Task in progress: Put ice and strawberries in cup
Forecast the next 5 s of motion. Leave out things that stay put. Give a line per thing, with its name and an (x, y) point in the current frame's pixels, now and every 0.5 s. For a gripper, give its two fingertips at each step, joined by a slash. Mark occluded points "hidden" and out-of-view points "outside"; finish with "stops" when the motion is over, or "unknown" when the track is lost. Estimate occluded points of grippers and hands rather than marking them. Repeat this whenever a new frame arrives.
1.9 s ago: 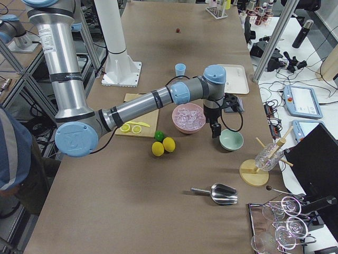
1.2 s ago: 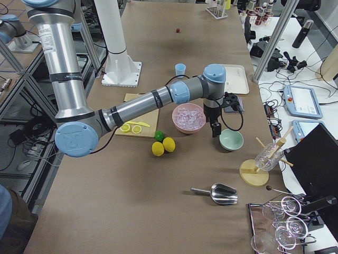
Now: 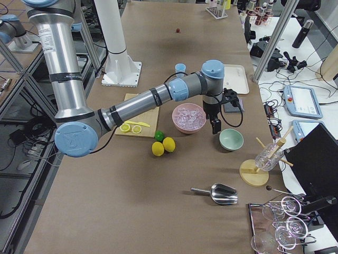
robot's right gripper: (208, 119)/(215, 133) (207, 117)/(214, 131) (206, 106)/(210, 120) (201, 99)/(203, 112) (196, 100)/(197, 113) (193, 103)/(193, 115) (194, 106)/(194, 116) (195, 109)/(195, 120) stops

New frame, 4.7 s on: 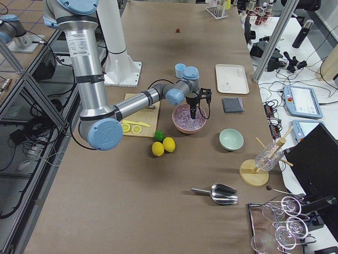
clear ice cube: (194, 119) (195, 116) (197, 114) (197, 108) (195, 91) (194, 75) (191, 62) (188, 63) (184, 65) hidden hidden
robot's right gripper: (194, 109)/(194, 118) (193, 112)/(193, 118) (194, 113)/(194, 116) (200, 104)/(200, 107) (205, 81)/(206, 84) (198, 66)/(199, 69) (190, 59)/(191, 61) (186, 60)/(187, 62) (183, 61)/(184, 64) (181, 59)/(184, 66) (188, 61)/(193, 72)

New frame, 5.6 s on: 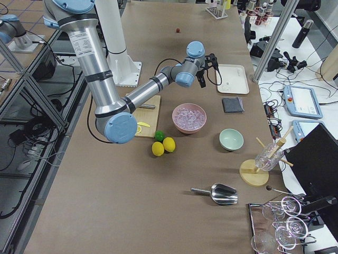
clear ice cube: (190, 124) (190, 124) (190, 124) (190, 124) (190, 124) (190, 124) (191, 123) (192, 119) (194, 114) (195, 105) (193, 89)
robot's right gripper: (197, 73)/(202, 85) (195, 89)/(198, 103) (194, 102)/(194, 115) (193, 107)/(193, 118) (192, 111)/(191, 122) (191, 114)/(191, 124) (191, 117)/(191, 124) (193, 117)/(193, 121) (197, 109)/(197, 113) (202, 90)/(203, 94) (199, 74)/(200, 78)

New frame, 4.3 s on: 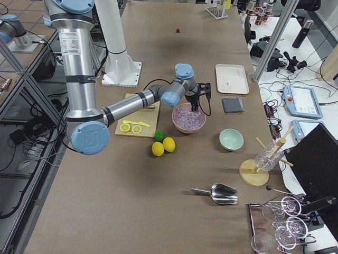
clear ice cube: (195, 112) (194, 96) (192, 81) (190, 69) (188, 66) (185, 64) hidden hidden hidden hidden hidden
robot's right gripper: (200, 98)/(200, 103) (202, 80)/(202, 84) (196, 69)/(197, 73) (189, 64)/(191, 68) (184, 61)/(185, 65) (183, 61)/(184, 64) (183, 60)/(185, 63) (183, 60)/(185, 65) (183, 57)/(189, 67) (189, 63)/(194, 74) (193, 76)/(198, 88)

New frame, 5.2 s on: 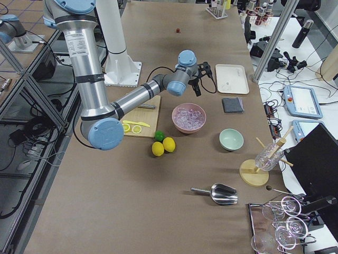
clear ice cube: (186, 125) (186, 125) (186, 125) (186, 125) (186, 125) (186, 123) (187, 121) (196, 111) (205, 101) (207, 87) (202, 76)
robot's right gripper: (193, 85)/(197, 97) (191, 97)/(194, 110) (189, 105)/(191, 115) (185, 110)/(187, 120) (184, 114)/(186, 124) (184, 115)/(186, 123) (185, 116)/(186, 120) (193, 112)/(193, 116) (203, 98)/(204, 102) (205, 81)/(207, 85) (200, 71)/(201, 74)

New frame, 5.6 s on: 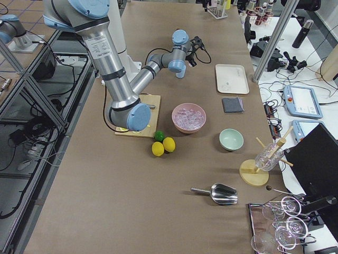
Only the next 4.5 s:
clear ice cube: (194, 66) (191, 64) (188, 62) (186, 63) (185, 65) hidden hidden hidden hidden hidden
robot's left gripper: (209, 6)/(205, 11) (209, 7)/(205, 12) (208, 8)/(205, 13) (208, 9)/(204, 14) (207, 9)/(204, 14) (206, 9)/(203, 14) (204, 10)/(201, 15) (203, 10)/(200, 15) (200, 10)/(197, 15) (194, 13)/(191, 18)
robot's right gripper: (191, 62)/(193, 65) (184, 57)/(187, 60) (185, 58)/(187, 61) (183, 59)/(185, 62) (179, 58)/(184, 64) (181, 58)/(188, 67) (194, 66)/(202, 76) (209, 83)/(217, 95) (210, 101)/(219, 114) (208, 107)/(218, 120)

